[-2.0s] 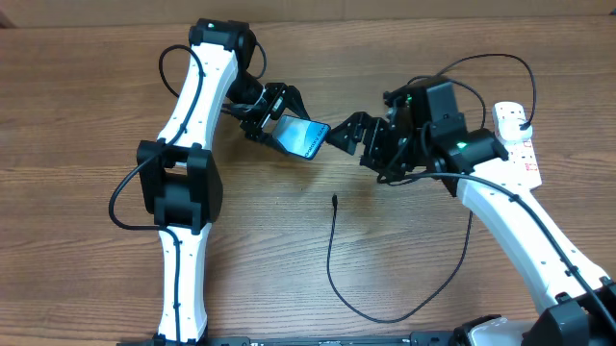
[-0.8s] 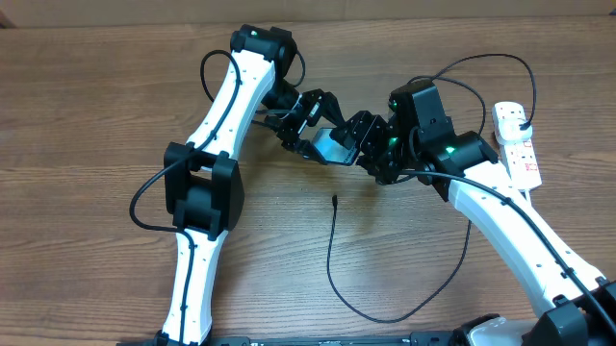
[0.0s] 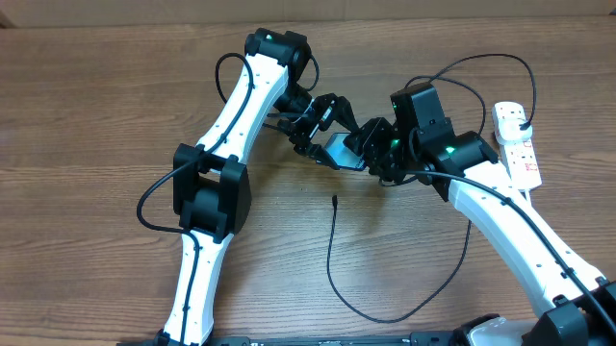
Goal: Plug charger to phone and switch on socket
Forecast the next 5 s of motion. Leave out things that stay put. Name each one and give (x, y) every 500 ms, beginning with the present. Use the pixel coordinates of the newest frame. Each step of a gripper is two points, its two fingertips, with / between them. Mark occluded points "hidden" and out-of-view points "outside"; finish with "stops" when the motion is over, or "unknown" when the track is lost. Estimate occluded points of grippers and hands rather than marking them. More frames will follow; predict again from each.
blue-screen smartphone: (346, 152) (350, 153) (350, 152) (350, 152) (349, 151) (347, 139) (332, 112) (311, 90) (312, 82) (314, 77) (315, 73)
robot's left gripper: (341, 164)/(359, 135) (346, 164)/(363, 135) (346, 164)/(364, 135) (346, 164)/(364, 134) (341, 169)/(366, 129) (304, 156)/(329, 115) (260, 123)/(285, 74) (271, 106)/(294, 54) (287, 100)/(306, 50) (295, 89)/(307, 55) (303, 79)/(309, 63)
robot's right gripper: (348, 144)/(363, 158) (353, 146)/(361, 154) (356, 148)/(360, 152) (358, 150)/(360, 151) (360, 150)/(360, 150) (360, 143)/(360, 143) (345, 108)/(345, 108) (324, 91)/(324, 91) (323, 87)/(323, 87) (329, 78)/(329, 78) (326, 80)/(326, 80)

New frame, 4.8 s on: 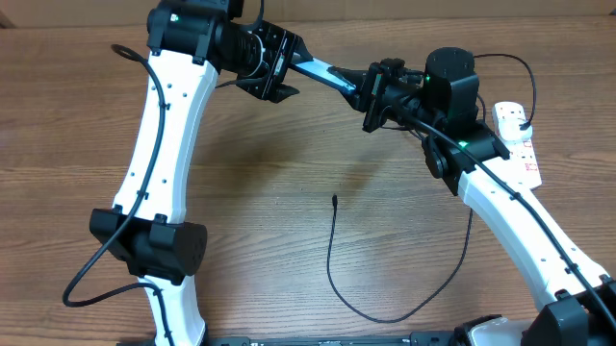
blue-screen smartphone: (316, 73) (314, 74) (312, 71) (309, 72) (299, 74) (277, 75) (255, 93) (244, 103) (240, 97) (235, 87) (231, 78)
robot's left gripper: (298, 86)/(309, 59) (305, 79)/(310, 65) (307, 70)/(310, 62) (306, 68)/(306, 67) (305, 70)/(305, 69) (276, 67)/(276, 67) (247, 79)/(248, 79) (254, 89)/(254, 89) (259, 81)/(259, 81) (246, 60)/(246, 60) (241, 58)/(241, 58)
robot's right gripper: (330, 77)/(330, 77) (324, 81)/(324, 81) (325, 76)/(325, 76) (323, 72)/(321, 83) (323, 67)/(319, 88) (330, 48)/(319, 103) (317, 87)/(332, 122) (348, 168)/(386, 189) (343, 202)/(390, 212) (325, 211)/(371, 217) (322, 217)/(366, 222)

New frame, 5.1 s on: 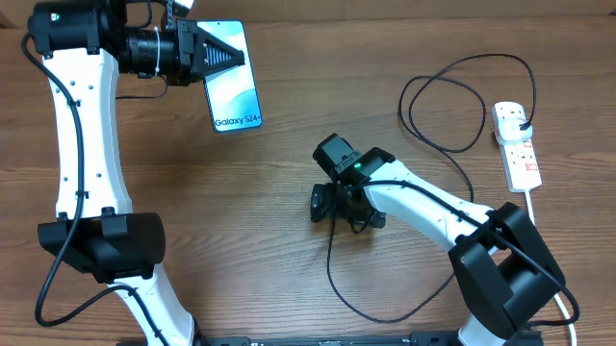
blue-screen smartphone: (230, 76) (229, 75) (229, 75) (229, 75) (229, 75) (229, 75) (228, 62) (194, 46) (194, 34) (213, 33) (227, 34)
black charger cable plug: (335, 201) (335, 201) (335, 201) (335, 201) (335, 201) (329, 201) (268, 185) (245, 151) (243, 129) (241, 114) (245, 105)
robot's left gripper: (241, 58)/(241, 57) (241, 56)/(241, 56) (241, 56)/(241, 56) (241, 56)/(241, 56) (241, 56)/(241, 56) (241, 57)/(241, 57) (240, 39)/(240, 39) (202, 16)/(202, 16) (196, 5)/(196, 5) (219, 6)/(219, 6) (239, 10)/(239, 9)
robot's right gripper: (321, 215)/(365, 220) (317, 211)/(359, 217) (321, 213)/(361, 219) (325, 207)/(347, 210) (335, 211)/(340, 212) (331, 211)/(331, 211) (266, 192)/(266, 192) (248, 162)/(248, 162) (243, 140)/(243, 140) (241, 125)/(241, 125) (251, 113)/(251, 113)

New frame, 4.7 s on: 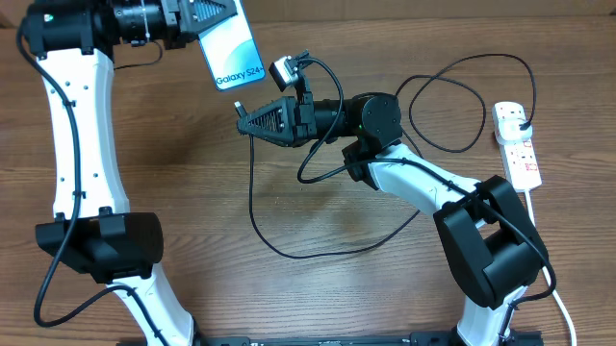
blue-screen smartphone: (226, 35) (228, 34) (230, 34) (233, 33) (238, 35) (238, 35) (239, 35) stops
black charger cable plug: (241, 110) (249, 102) (256, 95) (258, 93) (258, 93) (261, 90) stops
robot's left gripper: (232, 8)/(232, 8) (238, 10)/(238, 10) (234, 10)/(234, 10) (238, 12)/(238, 11) (240, 12)/(241, 12) (241, 12)/(241, 12) (242, 13)/(242, 12) (244, 13)/(244, 13) stops
robot's right gripper: (241, 123)/(241, 123) (257, 106)/(257, 106) (257, 106)/(257, 106) (257, 106)/(257, 106) (257, 106)/(257, 106) (260, 104)/(260, 104) (260, 104)/(260, 104) (260, 104)/(260, 104) (260, 105)/(260, 105) (261, 105)/(261, 105) (265, 103)/(265, 103)

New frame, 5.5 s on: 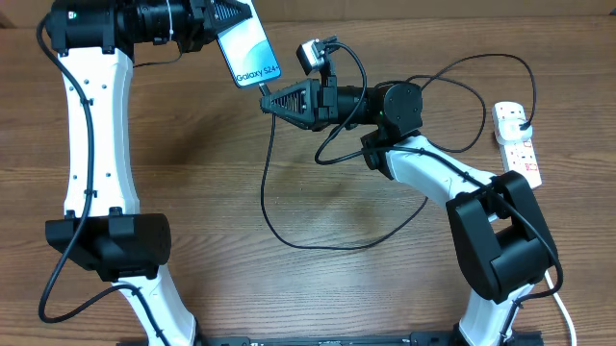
blue-screen smartphone: (244, 36) (244, 36) (244, 36) (244, 36) (244, 37) (228, 40) (187, 45) (207, 74) (264, 110) (313, 152) (333, 174)
black charger cable plug: (264, 89) (263, 90) (263, 90) (263, 91) (263, 92) (249, 96) (216, 102) (227, 129) (274, 160) (320, 195) (339, 216)
robot's left gripper: (248, 13)/(248, 12) (250, 11)/(250, 11) (251, 11)/(251, 11) (249, 10)/(250, 9) (249, 11)/(249, 11) (212, 14)/(212, 13) (190, 31)/(190, 30) (208, 57)/(208, 57) (280, 98)/(280, 97) (319, 140)/(319, 140) (337, 163)/(337, 163)
robot's right gripper: (265, 101)/(265, 101) (264, 101)/(264, 101) (264, 101)/(264, 101) (263, 97)/(263, 97) (264, 89)/(263, 91) (277, 69)/(269, 87) (298, 104)/(313, 136) (353, 138)/(384, 163) (379, 130)/(415, 152) (384, 145)/(423, 166) (384, 147)/(423, 168)

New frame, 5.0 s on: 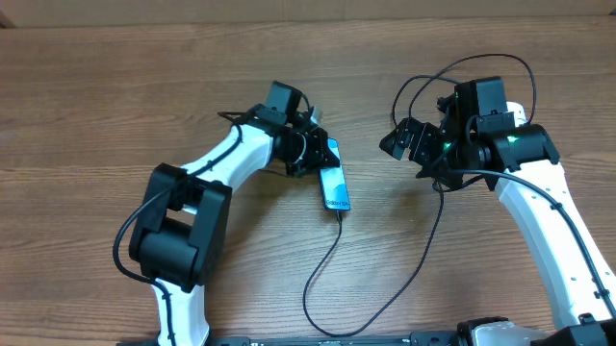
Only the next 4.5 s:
blue-screen smartphone: (333, 174) (335, 182) (335, 187) (335, 190) (337, 191) (338, 192) stops
black charger cable plug: (339, 216) (342, 222) (340, 228) (339, 231) stops
robot's left gripper: (337, 163)/(337, 163) (338, 171)/(338, 171) (338, 178)/(338, 178) (335, 184)/(340, 181) (332, 186)/(345, 181) (331, 187)/(347, 181) (325, 191)/(346, 181) (319, 193)/(341, 183) (306, 188)/(328, 179) (241, 188)/(263, 184)

